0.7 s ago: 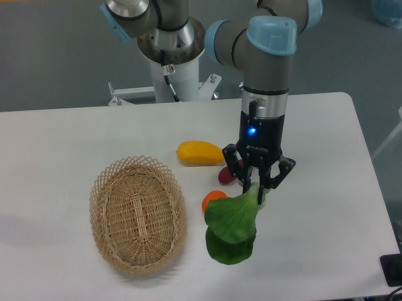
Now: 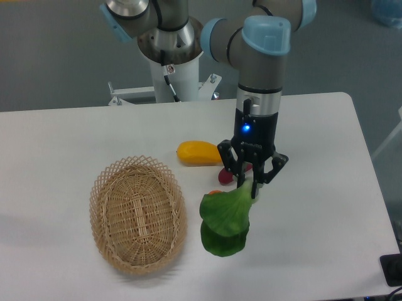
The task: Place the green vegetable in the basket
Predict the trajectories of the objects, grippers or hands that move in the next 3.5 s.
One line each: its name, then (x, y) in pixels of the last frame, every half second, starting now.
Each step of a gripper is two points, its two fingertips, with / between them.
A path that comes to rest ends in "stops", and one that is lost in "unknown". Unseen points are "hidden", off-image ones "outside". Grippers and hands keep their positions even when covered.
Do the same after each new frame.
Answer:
green bok choy: (227, 219) (185, 220) (142, 221) (127, 226) (125, 227) (128, 228) (132, 229) (132, 229)
gripper: (253, 196)/(241, 192) (228, 185)/(217, 181) (168, 197)/(159, 193) (154, 203)/(146, 198) (154, 204)/(145, 198) (161, 210)/(137, 193) (200, 216)/(169, 202) (269, 192)/(232, 175)

